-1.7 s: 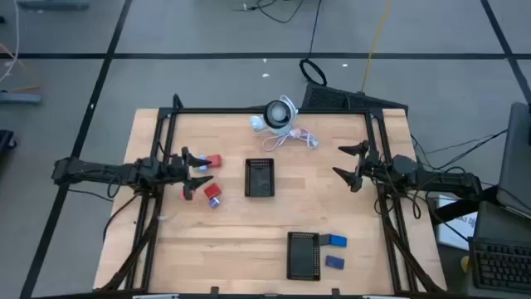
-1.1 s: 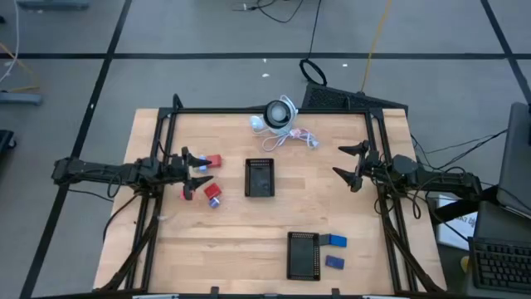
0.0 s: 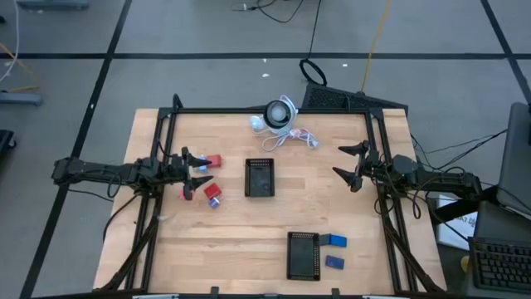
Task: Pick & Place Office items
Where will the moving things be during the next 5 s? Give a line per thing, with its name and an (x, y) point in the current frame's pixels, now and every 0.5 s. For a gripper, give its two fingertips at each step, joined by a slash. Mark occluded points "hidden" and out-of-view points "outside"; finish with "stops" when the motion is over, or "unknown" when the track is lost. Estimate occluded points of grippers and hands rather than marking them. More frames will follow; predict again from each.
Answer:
robot's right gripper: (336, 167)/(340, 148) (336, 167)/(340, 148) (336, 167)/(340, 148) (336, 167)/(340, 148) (334, 166)/(343, 145) (336, 171)/(339, 150) (340, 166)/(338, 153) (342, 162)/(339, 150) (344, 175)/(336, 159) (325, 212)/(321, 190) (335, 242)/(334, 220)

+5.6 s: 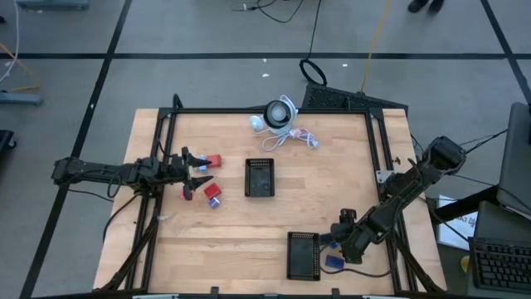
bright blue eraser: (339, 241) hidden hidden hidden (339, 245) (334, 246) (326, 248) (318, 249) (309, 244) (302, 242) (304, 253)
robot's right gripper: (339, 253)/(338, 233) (338, 244)/(335, 224) (338, 250)/(330, 231) (339, 250)/(332, 234) (338, 248)/(334, 239) (339, 247)/(337, 244) (342, 246)/(340, 243) (320, 258)/(318, 254) (306, 249)/(305, 245) stops

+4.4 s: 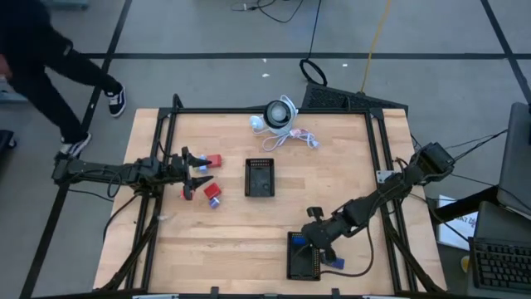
bright blue eraser: (301, 240) (303, 251) (305, 260) stops
robot's right gripper: (306, 246)/(305, 242) (305, 251)/(303, 246) (332, 259)/(331, 257) (356, 297)/(342, 288) (345, 264)/(339, 251) (332, 247)/(327, 234) (326, 246)/(321, 232) (324, 248)/(319, 235) (324, 247)/(320, 236) (328, 242)/(324, 233) (332, 236)/(329, 227)

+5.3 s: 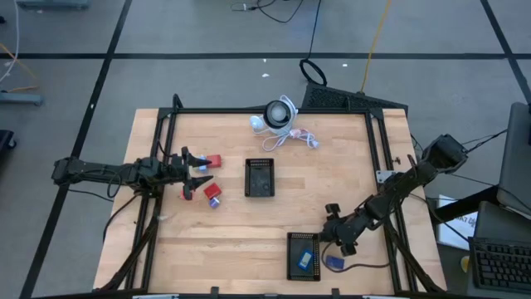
dark gray eraser: (325, 236) (336, 224) (332, 226) (320, 236) (313, 246) (304, 252) (301, 249) stops
robot's right gripper: (332, 236)/(330, 228) (338, 231)/(336, 222) (334, 233)/(332, 224) (326, 244)/(321, 234) (316, 256)/(310, 246) (305, 264)/(300, 254) (302, 256)/(298, 246) (301, 255)/(297, 245) (301, 255)/(297, 245) (303, 258)/(297, 245) (318, 270)/(311, 257)

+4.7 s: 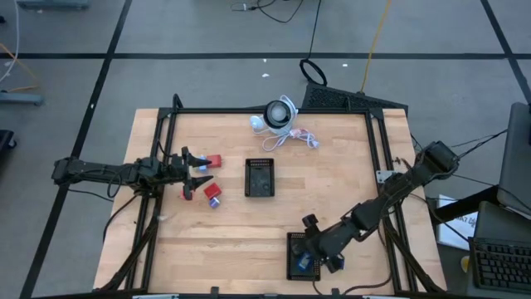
navy blue eraser: (334, 262) (334, 262) (334, 262) (334, 262) (334, 262) (334, 262) (334, 262) (334, 262) (334, 262) (336, 259) (342, 240)
robot's right gripper: (306, 260)/(299, 248) (330, 275)/(321, 262) (352, 278)/(341, 264) (361, 261)/(350, 249) (361, 246)/(349, 235) (352, 245)/(342, 231) (339, 274)/(333, 256) (340, 275)/(337, 259) (336, 271)/(335, 257) (336, 266)/(336, 258) (346, 244)/(346, 235)

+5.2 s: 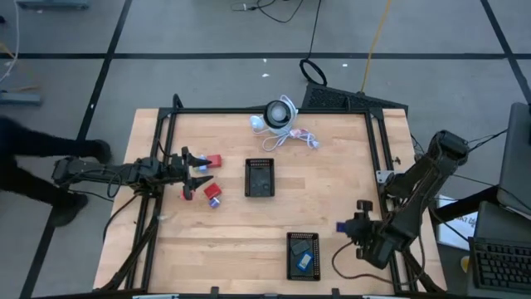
navy blue eraser: (345, 228) (335, 223) (324, 219) (319, 205) (334, 214) (371, 238) (403, 258) (406, 269) (403, 269) (388, 262) (373, 254)
robot's right gripper: (347, 234)/(348, 225) (342, 241)/(340, 231) (326, 225)/(324, 216) (318, 206)/(316, 197) (338, 220)/(331, 211) (384, 244)/(373, 237) (408, 260)/(402, 254) (403, 274)/(403, 270) (404, 274)/(404, 270) (404, 274)/(404, 270) (375, 258)/(367, 250)

